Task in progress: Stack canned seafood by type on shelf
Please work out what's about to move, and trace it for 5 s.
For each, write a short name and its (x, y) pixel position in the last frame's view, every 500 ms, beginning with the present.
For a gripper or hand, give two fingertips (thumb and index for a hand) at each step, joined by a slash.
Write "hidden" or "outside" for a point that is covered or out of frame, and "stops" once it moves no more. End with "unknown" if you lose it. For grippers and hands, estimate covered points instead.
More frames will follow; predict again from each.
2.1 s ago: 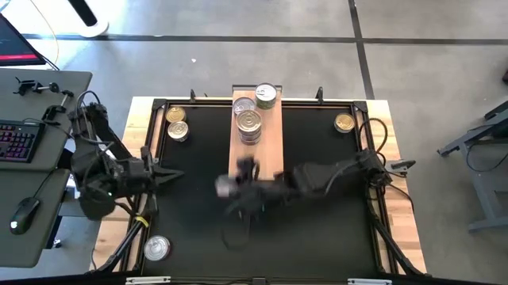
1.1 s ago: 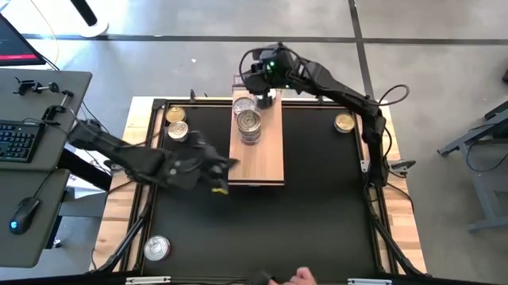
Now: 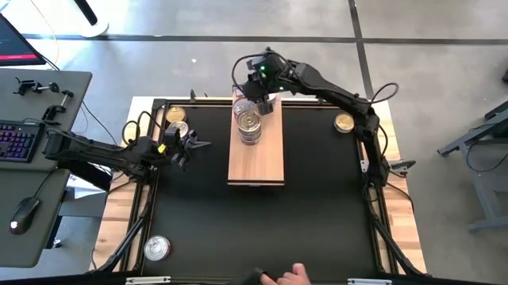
pink-labelled can: (240, 92) (241, 94) (248, 91) (254, 89) (256, 90) (254, 89) (244, 88) (242, 91) (240, 93) stops
right gripper: (240, 87)/(241, 97) (240, 89)/(243, 100) (247, 86)/(249, 97) (253, 84)/(254, 94) (256, 84)/(256, 95) (254, 84)/(254, 94) (246, 83)/(246, 94) (244, 87)/(244, 98) (242, 89)/(242, 100) stops
human hand: (262, 276)/(298, 264) outside outside outside outside (286, 278)/(305, 273) (271, 276)/(294, 269) (267, 278)/(294, 269) stops

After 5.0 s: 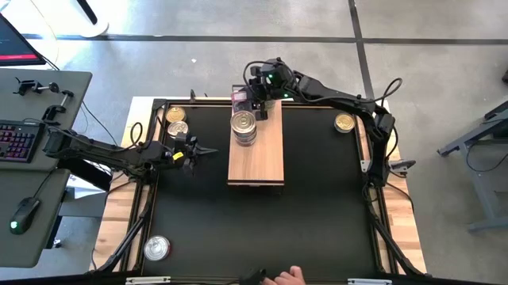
human hand: (264, 279)/(294, 267) (264, 279)/(295, 266) (265, 279)/(296, 265) (268, 276)/(293, 270) (268, 277)/(294, 270) (267, 277)/(294, 269) (270, 275)/(294, 269) (273, 277)/(294, 272) (275, 280)/(295, 275) (279, 282)/(296, 277) (283, 283)/(299, 279)

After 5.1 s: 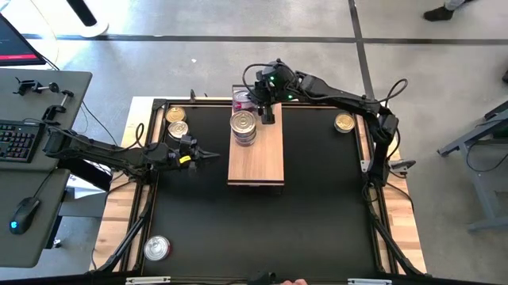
pale can with gold lid: (243, 125) (243, 125) (243, 125) (243, 125) (243, 125) (243, 125) (243, 125) (243, 125) (248, 123) (252, 119) (257, 115)
pale-labelled can: (245, 135) (245, 135) (245, 135) (245, 135) (245, 135) (245, 135) (245, 135) (246, 135) (249, 134) (254, 130) (258, 126)
left gripper: (220, 154)/(220, 156) (220, 154)/(220, 156) (220, 154)/(220, 156) (220, 154)/(220, 156) (222, 154)/(222, 155) (232, 151)/(232, 152) (240, 147)/(240, 149) (236, 139)/(236, 141) (242, 140)/(242, 142) (246, 135)/(246, 138) (249, 130)/(249, 133)
right gripper: (248, 93)/(248, 108) (248, 94)/(249, 108) (247, 91)/(249, 105) (248, 87)/(250, 101) (252, 84)/(253, 100) (268, 65)/(267, 80) (282, 49)/(278, 63) (282, 50)/(278, 64) (279, 54)/(275, 68) (276, 52)/(272, 67) (274, 50)/(269, 65)
human hand: (283, 283)/(300, 279) (283, 283)/(302, 279) (283, 281)/(304, 278) (287, 282)/(305, 277) (294, 280)/(310, 275) (312, 264)/(330, 259) (327, 250)/(347, 246) (327, 251)/(347, 247) (325, 258)/(343, 253) (322, 267)/(340, 261) (320, 276)/(337, 269)

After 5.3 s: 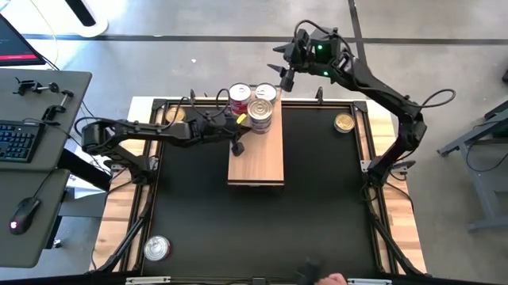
left gripper: (252, 127)/(252, 130) (252, 123)/(252, 125) (239, 114)/(239, 116) (232, 107)/(232, 109) (233, 105)/(233, 107) (235, 102)/(235, 105) (232, 116)/(232, 119) (226, 122)/(226, 124) (207, 118)/(206, 126) (189, 122)/(184, 137) (188, 125)/(180, 142)
right gripper: (272, 49)/(267, 64) (271, 51)/(266, 66) (271, 52)/(266, 66) (271, 52)/(266, 66) (271, 52)/(266, 66) (271, 52)/(266, 66) (271, 55)/(265, 69) (273, 57)/(267, 70) (281, 68)/(275, 80) (291, 94)/(286, 106) (297, 118)/(291, 132)

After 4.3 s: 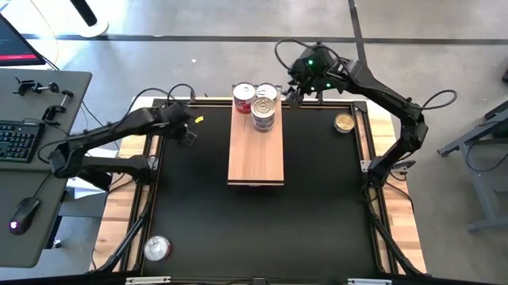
blue can with gold lid: hidden (179, 131) (184, 135) (190, 145) (197, 187) (214, 211) (238, 224) (262, 237) (267, 240) stops
left gripper: (190, 120)/(189, 135) (187, 123)/(178, 141) (191, 126)/(183, 144) (196, 137)/(188, 154) (204, 179)/(193, 197) (220, 203)/(209, 222) (242, 215)/(233, 235) (264, 227)/(256, 248) (256, 230)/(252, 255) (258, 230)/(254, 256) (263, 229)/(257, 255)
right gripper: (287, 82)/(282, 93) (298, 112)/(291, 125) (297, 127)/(292, 144) (297, 141)/(292, 159) (301, 148)/(293, 161) (301, 168)/(295, 182) (299, 198)/(297, 215) (297, 228)/(299, 249) (293, 226)/(292, 247) (290, 220)/(287, 242) (281, 224)/(281, 244)

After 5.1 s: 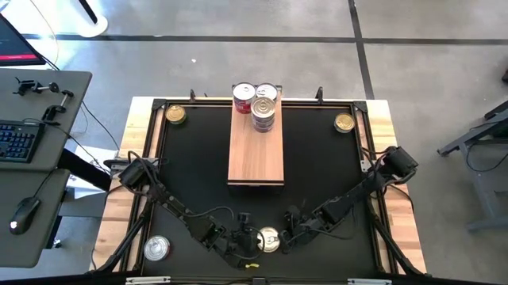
blue can with gold lid: (268, 239) (266, 239) (263, 239) (262, 238) (264, 237) (266, 237) (251, 216) (244, 170) (256, 117) (263, 95) (263, 95)
left gripper: (264, 229)/(257, 254) (256, 228)/(250, 254) (249, 228)/(244, 254) (241, 228)/(236, 254) (232, 232)/(226, 255) (224, 237)/(216, 256) (218, 218)/(214, 229) (211, 203)/(210, 206) (215, 216)/(214, 218) (220, 230)/(219, 231) (220, 230)/(220, 232)
right gripper: (279, 226)/(279, 245) (273, 227)/(275, 245) (266, 229)/(271, 245) (261, 230)/(267, 245) (260, 231)/(267, 245) (260, 231)/(267, 245) (247, 210)/(252, 226) (242, 163)/(244, 181) (251, 112)/(254, 127) (256, 90)/(259, 104) (256, 90)/(259, 104)

